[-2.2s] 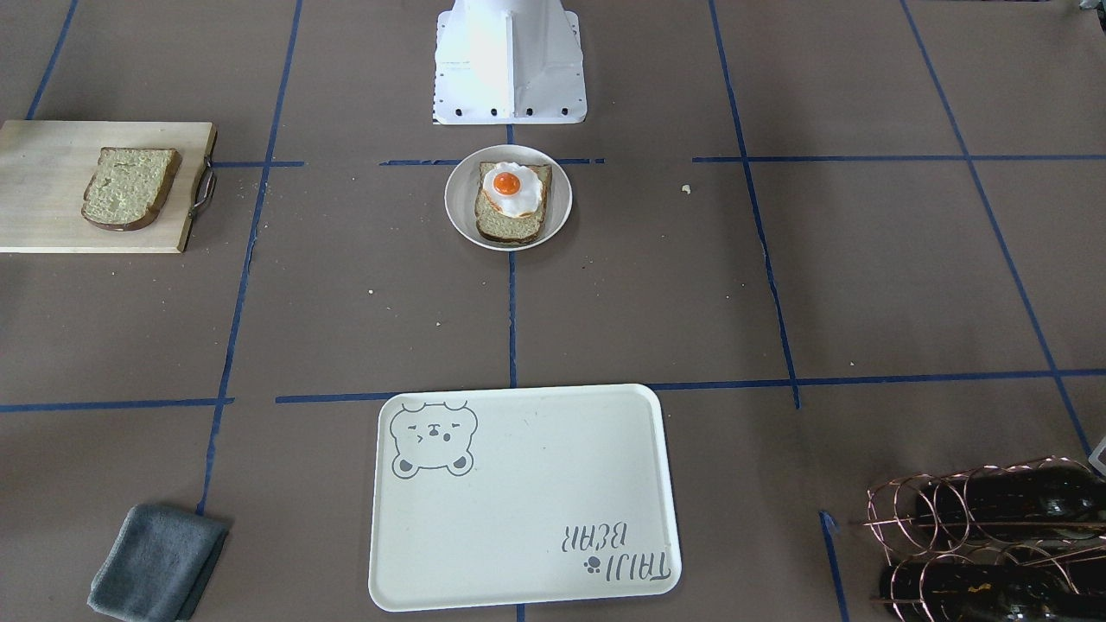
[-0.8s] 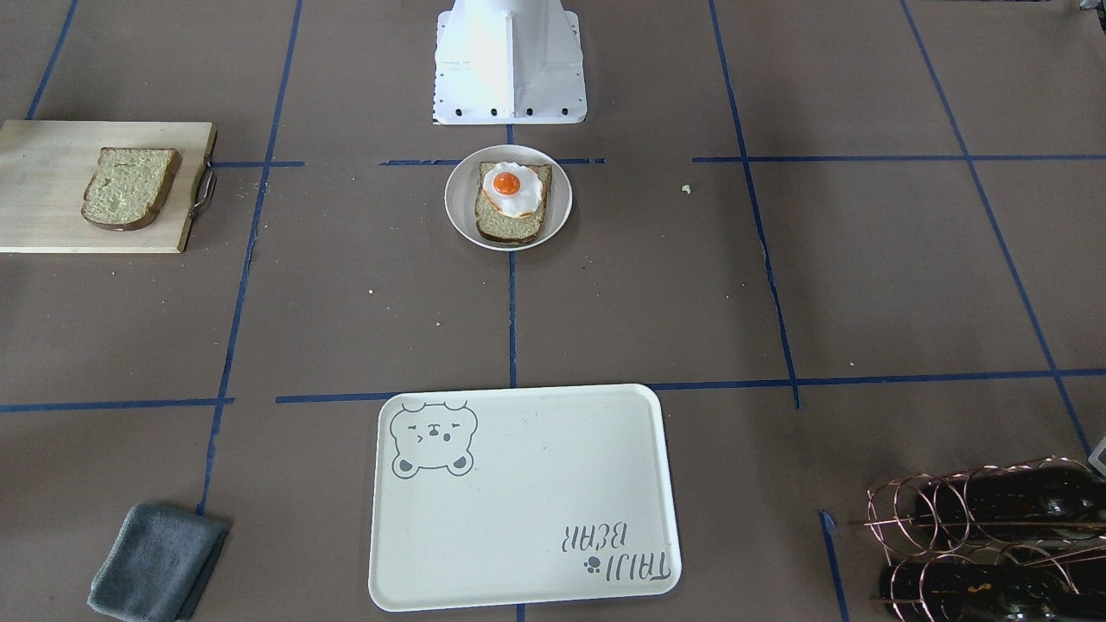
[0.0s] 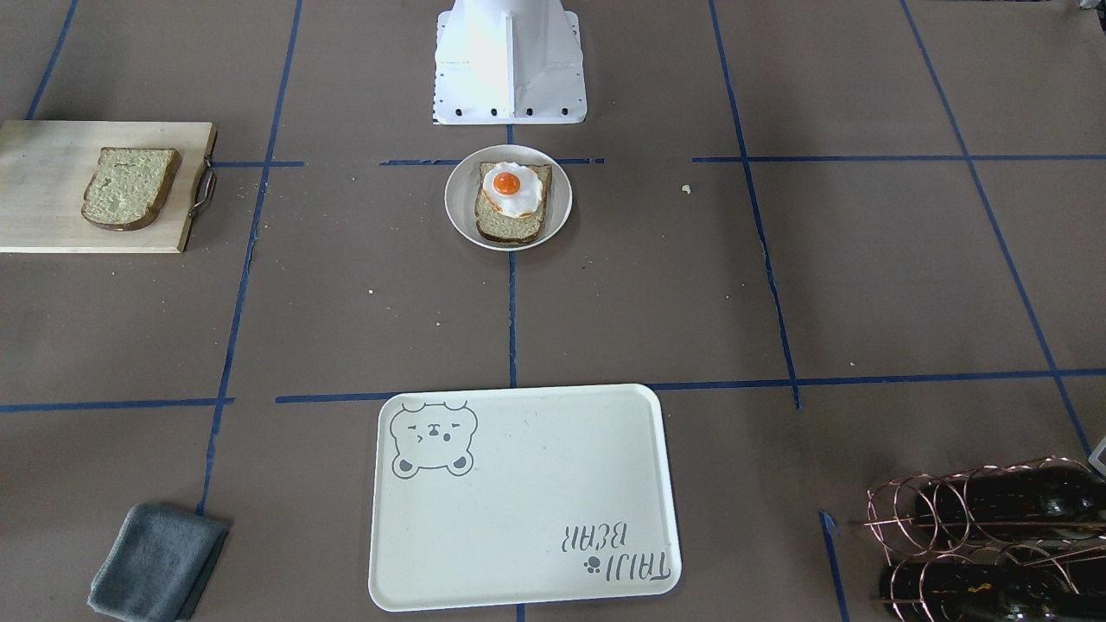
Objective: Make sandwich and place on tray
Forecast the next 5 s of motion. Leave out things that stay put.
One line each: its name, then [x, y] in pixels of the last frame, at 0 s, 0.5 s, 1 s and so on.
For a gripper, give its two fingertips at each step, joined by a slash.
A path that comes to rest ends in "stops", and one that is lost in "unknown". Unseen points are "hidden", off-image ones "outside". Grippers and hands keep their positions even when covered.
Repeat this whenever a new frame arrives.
plain bread slice: [130, 187] [130, 187] [130, 187] [130, 187] [130, 187] [130, 187] [135, 185] [149, 183] [201, 181] [252, 179] [354, 181]
robot's right gripper: outside [8, 157]/outside [50, 158]/[5, 170] [87, 184]/[46, 193] [105, 200]/[68, 209] [112, 203]/[79, 210] [105, 205]/[95, 207] [106, 199]/[101, 201] [136, 182]/[133, 183] [206, 187]/[203, 189] [317, 204]/[314, 206]

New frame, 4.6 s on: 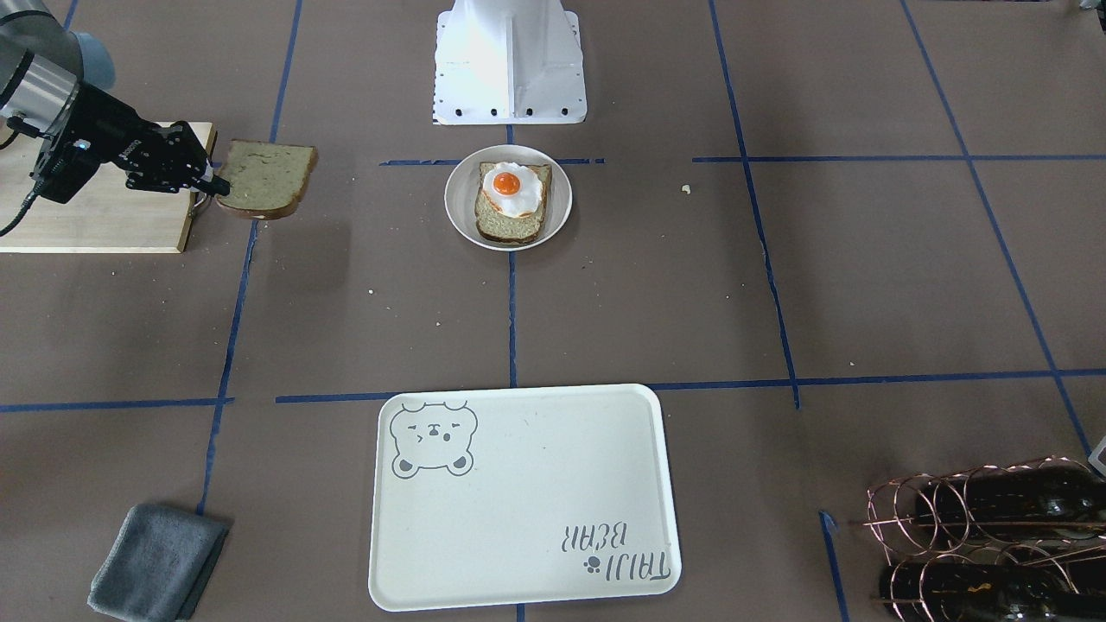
plain bread slice: [266, 178] [386, 182] [496, 185] [502, 190] [508, 194] stops
robot's left gripper: outside outside outside outside outside outside outside outside outside/[1067, 186] [911, 201]/[846, 158] [720, 193]/[662, 167]
robot's right gripper: [228, 192]/[225, 194] [358, 207]/[355, 209] [469, 198]/[466, 200] [486, 204]/[483, 206] [481, 211]/[478, 213] [483, 218]/[449, 232] [402, 278]/[345, 289] [201, 321]/[130, 338] outside outside outside

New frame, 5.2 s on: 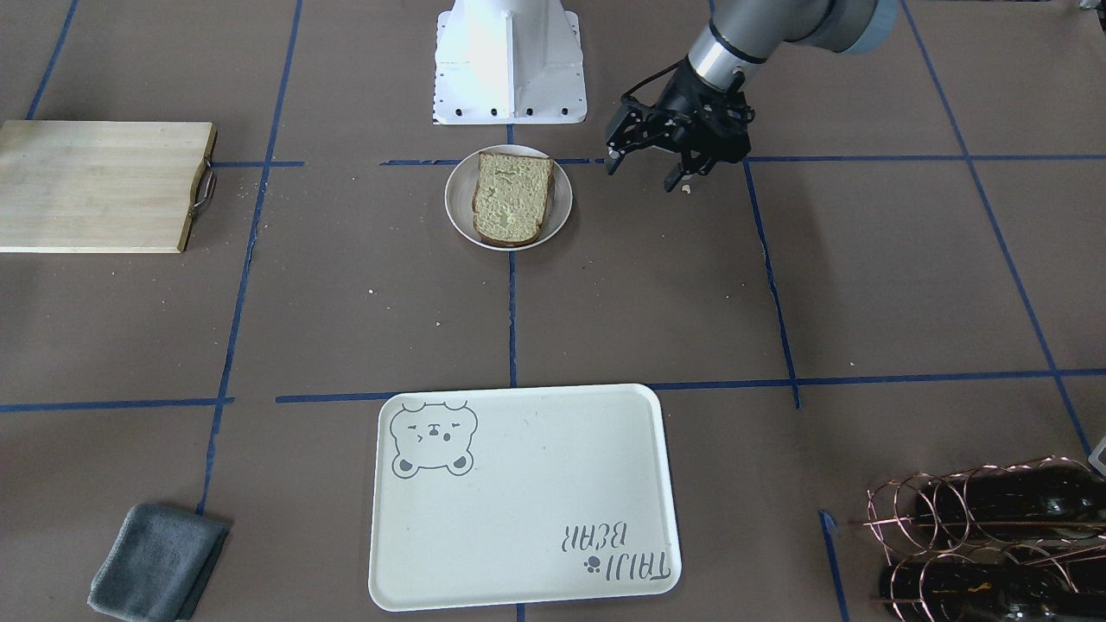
plain bread slice: [512, 197] [512, 197] [512, 197] [512, 197] [510, 197] [504, 196] [505, 242] [511, 328] [515, 394] [518, 449] [520, 494]
round white plate: [508, 197] [508, 197] [508, 197] [508, 197] [507, 197] [502, 196] [503, 240] [509, 323] [513, 386] [515, 439] [517, 482]
bread slice with fried egg: [512, 200] [512, 200] [512, 200] [512, 200] [511, 200] [505, 199] [506, 244] [511, 326] [515, 389] [518, 441] [520, 484]
robot's left gripper: [669, 192]/[616, 175] [603, 205]/[572, 201] [591, 222]/[568, 219] [583, 214]/[560, 211] [576, 207]/[557, 203] [561, 199]/[558, 199] [566, 211]/[564, 211] [581, 287]/[579, 287] [596, 407]/[593, 407] [592, 462]/[590, 462] [602, 467]/[584, 467]

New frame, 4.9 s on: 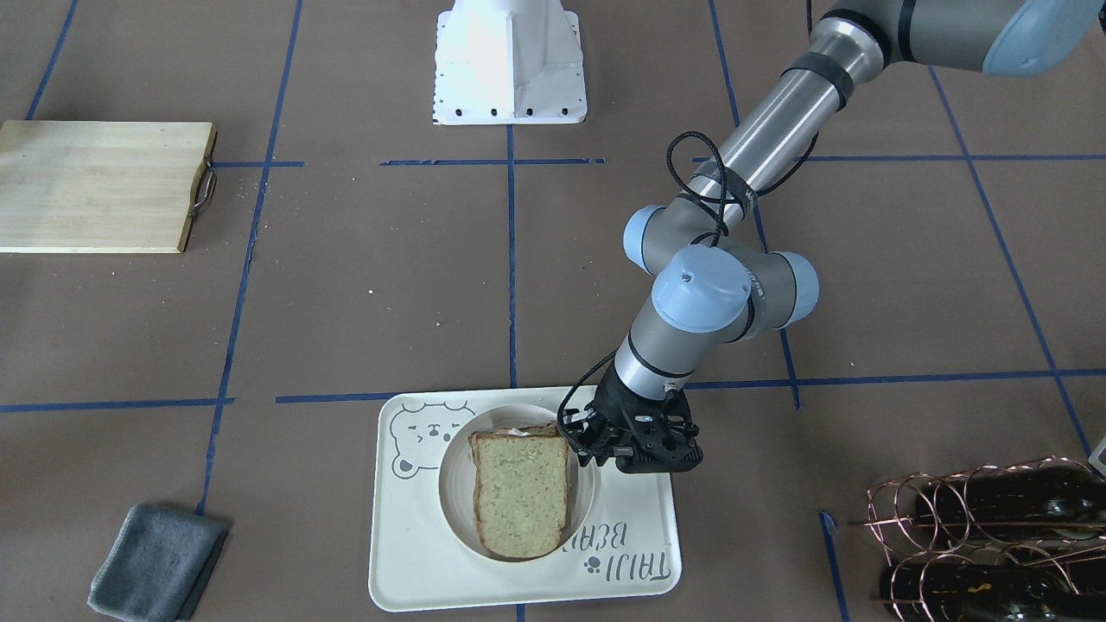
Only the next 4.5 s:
robot's left gripper: [596, 466]/[588, 466] [670, 475]/[608, 470] [782, 380]/[707, 368] [1023, 291]/[936, 272] outside/[1077, 211] outside outside stops

